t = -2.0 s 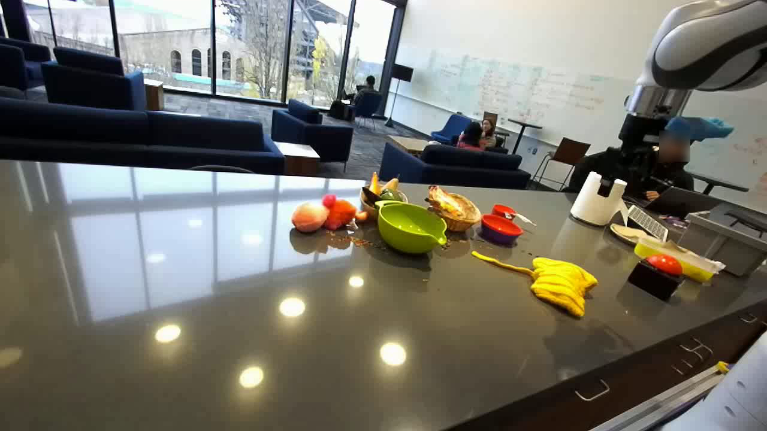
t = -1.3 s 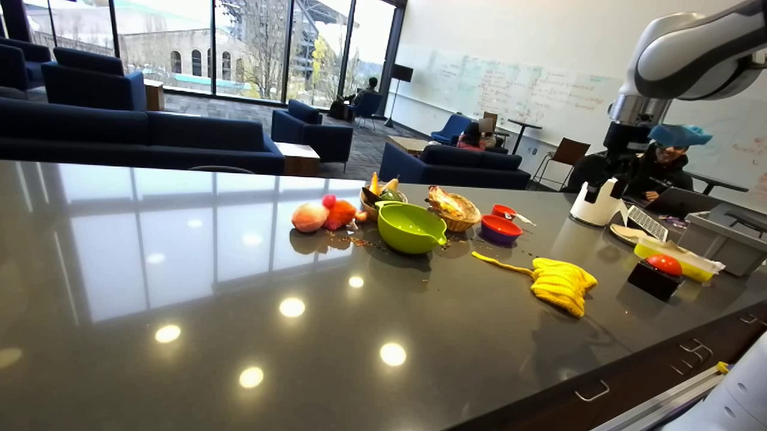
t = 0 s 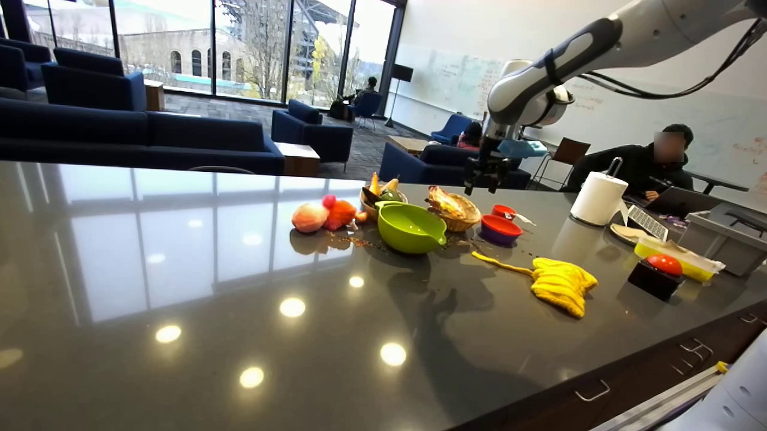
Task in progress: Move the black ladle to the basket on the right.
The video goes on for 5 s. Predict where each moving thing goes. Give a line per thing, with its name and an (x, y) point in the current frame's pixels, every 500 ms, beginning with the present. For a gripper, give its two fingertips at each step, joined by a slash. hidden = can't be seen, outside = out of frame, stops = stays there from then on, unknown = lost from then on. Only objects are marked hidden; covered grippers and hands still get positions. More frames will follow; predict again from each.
gripper: (491, 193)/(469, 195) (471, 194)/(445, 191) (452, 196)/(424, 188) (440, 203)/(416, 193) (423, 198)/(398, 188) (411, 194)/(384, 186) (400, 188)/(376, 185) (383, 187)/(364, 190) (378, 189)/(364, 195) (372, 194)/(364, 199) (367, 196)/(366, 197)

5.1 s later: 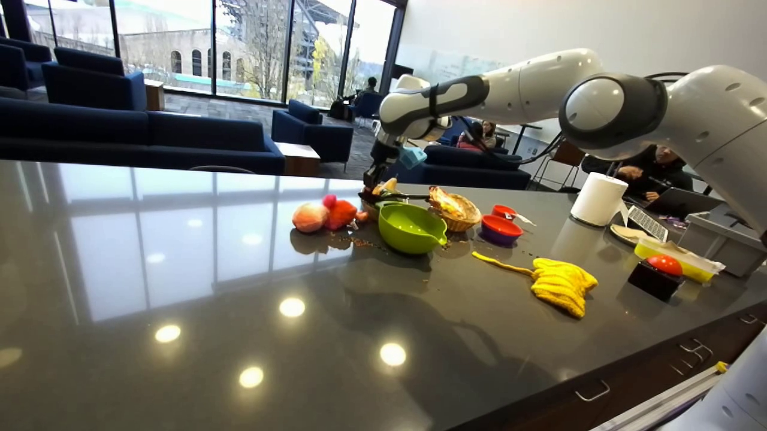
black ladle: (386, 198) (388, 187) (397, 177) (419, 170) (442, 176) (456, 189) (462, 198) (465, 203) (461, 206) (455, 208) (451, 209)
gripper: (367, 196)/(367, 196) (367, 186)/(367, 186) (377, 176)/(377, 177) (399, 169)/(398, 169) (422, 175)/(421, 175) (436, 190)/(436, 190) (443, 201)/(443, 201) (448, 204)/(447, 204) (443, 207)/(443, 207) (440, 201)/(437, 203) (449, 187)/(440, 192)

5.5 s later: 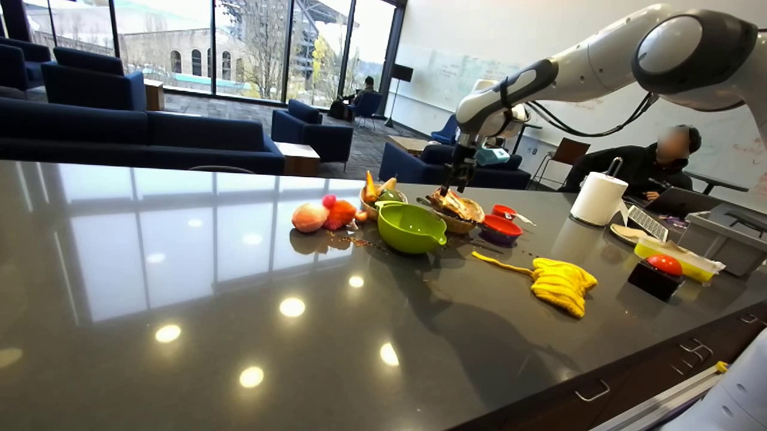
gripper: (460, 192)/(444, 196) (482, 199)/(461, 200) (500, 210)/(475, 208) (511, 229)/(484, 221) (515, 234)/(489, 222) (518, 237)/(494, 222) (519, 240)/(497, 224) (509, 245)/(489, 228) (500, 246)/(487, 234) (492, 239)/(490, 238) (488, 238)/(486, 235)

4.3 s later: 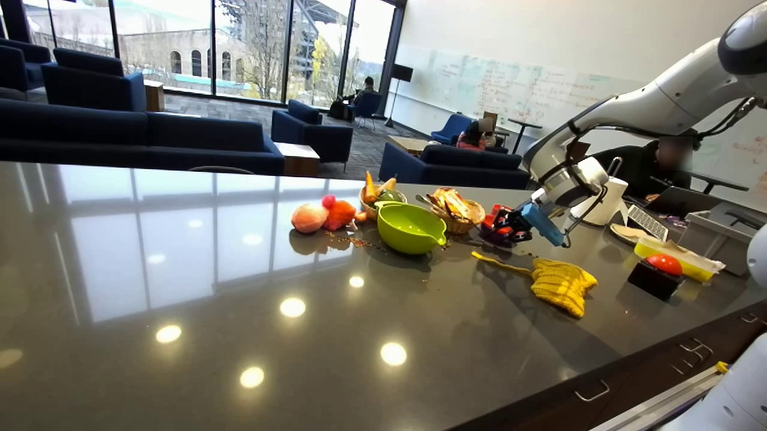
gripper: (496, 243)/(488, 236) (490, 238)/(490, 238) (483, 240)/(476, 233) (477, 239)/(459, 222) (487, 241)/(466, 222) (492, 244)/(470, 225) (489, 245)/(466, 227) (484, 253)/(461, 237) (476, 250)/(463, 241) (472, 246)/(466, 243) (469, 243)/(464, 240)

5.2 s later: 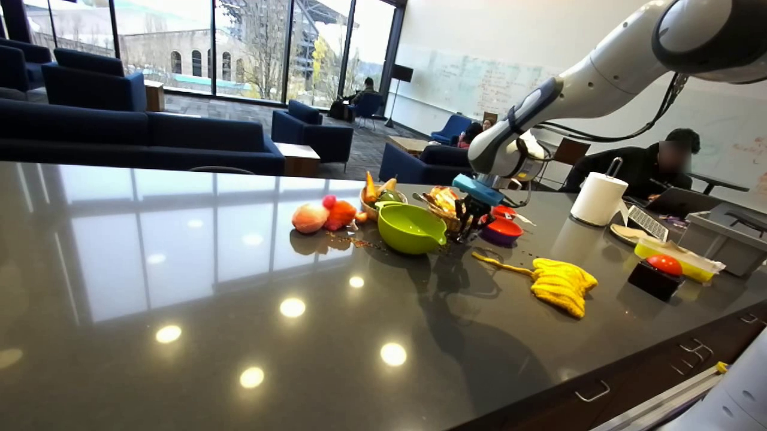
gripper: (467, 237)/(461, 234) (470, 220)/(465, 217) (480, 212)/(474, 210) (475, 208)/(469, 206) (474, 205)/(468, 203) (469, 205)/(463, 204) (465, 206)/(459, 205) (472, 205)/(460, 203) (475, 201)/(450, 195) (471, 186)/(444, 180) (472, 183)/(446, 180)

